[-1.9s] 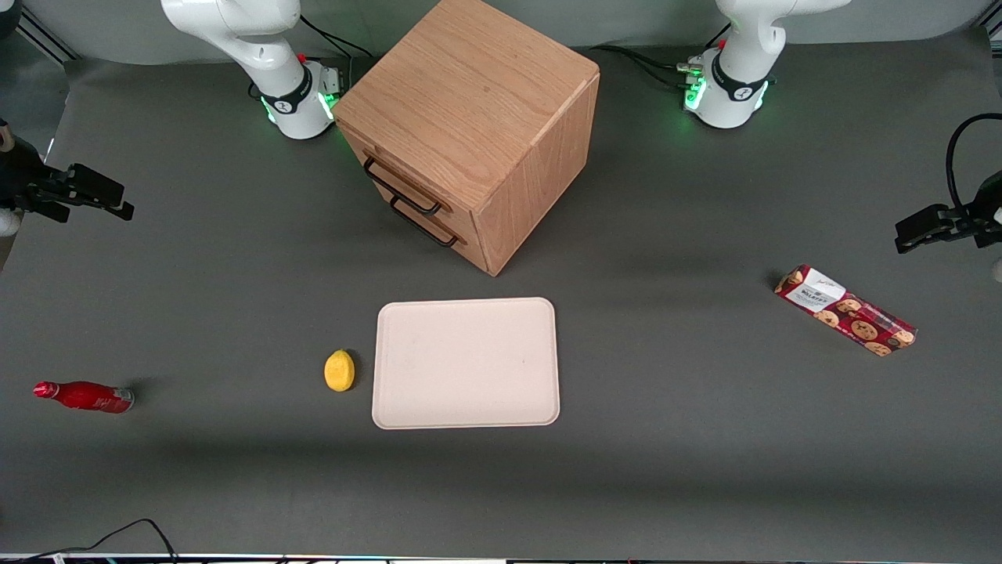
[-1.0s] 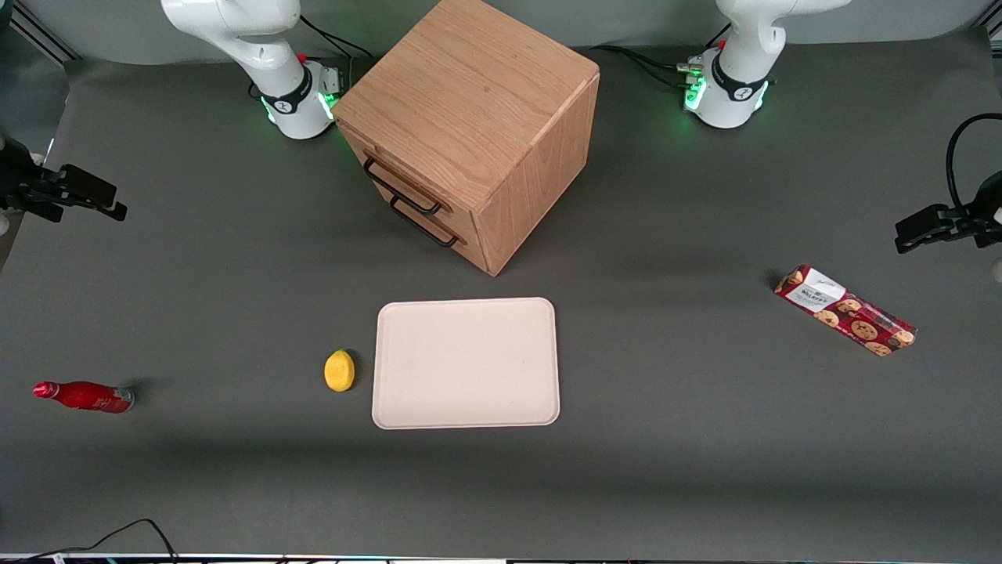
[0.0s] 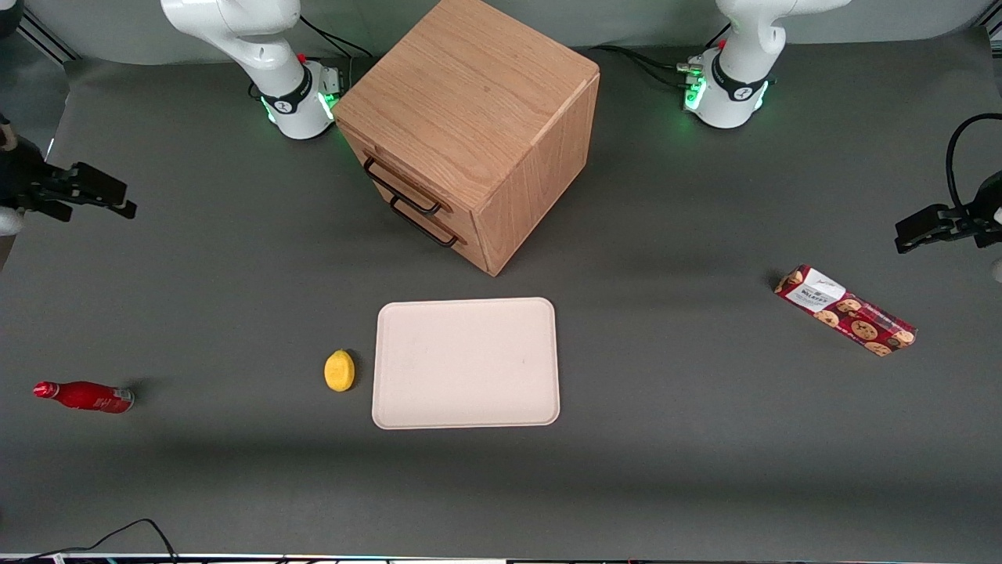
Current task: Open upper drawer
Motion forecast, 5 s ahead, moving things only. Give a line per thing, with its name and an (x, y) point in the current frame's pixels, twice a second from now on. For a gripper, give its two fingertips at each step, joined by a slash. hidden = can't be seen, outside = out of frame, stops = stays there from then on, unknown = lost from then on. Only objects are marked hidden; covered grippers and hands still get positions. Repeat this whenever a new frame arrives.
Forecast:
gripper: (73, 217)/(132, 214) (169, 195)/(228, 178) (276, 161)/(328, 130) (315, 162)/(363, 127) (332, 192)/(373, 156) (349, 224)/(387, 191) (366, 222)/(400, 188) (368, 222)/(401, 189) (373, 221)/(405, 188) (379, 226)/(411, 194) (377, 230)/(408, 197)

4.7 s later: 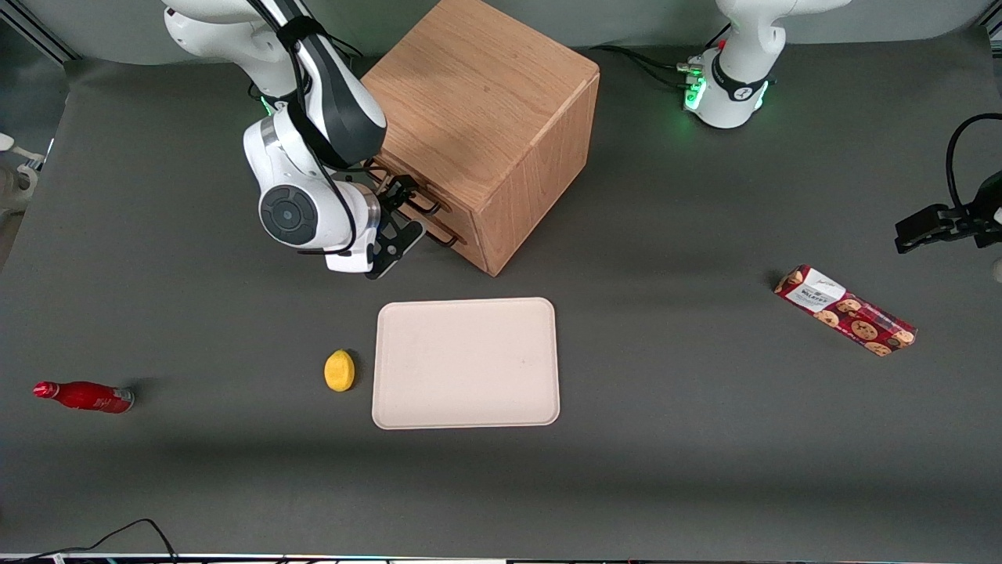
wooden upper drawer with black handle: (451, 139) (444, 148) (435, 159) (420, 176) (407, 191) (398, 202) (388, 212) (380, 221) (375, 227) (370, 232) (368, 235)
gripper: (379, 226)/(410, 194) (371, 235)/(401, 201) (358, 250)/(387, 217) (348, 270)/(377, 235) (331, 287)/(359, 251) (319, 302)/(346, 264) (308, 316)/(335, 277) (298, 329)/(324, 289) (291, 337)/(317, 297) (290, 340)/(316, 300) (283, 330)/(310, 290)

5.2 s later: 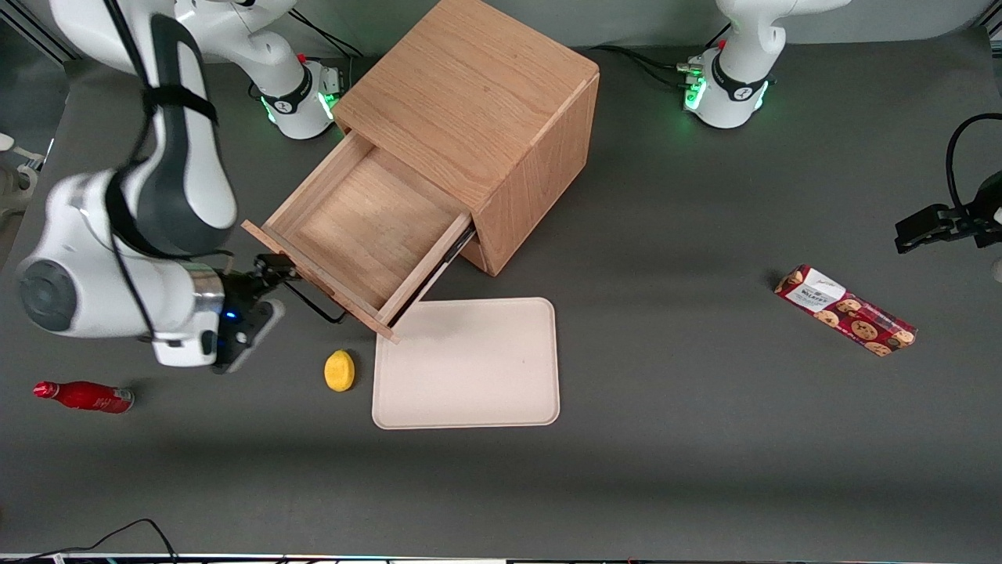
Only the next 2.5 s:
gripper: (265, 316)/(297, 278) (206, 284)/(256, 261) (161, 243)/(217, 237) (102, 219)/(161, 216) (64, 228)/(124, 228) (59, 230)/(119, 231)

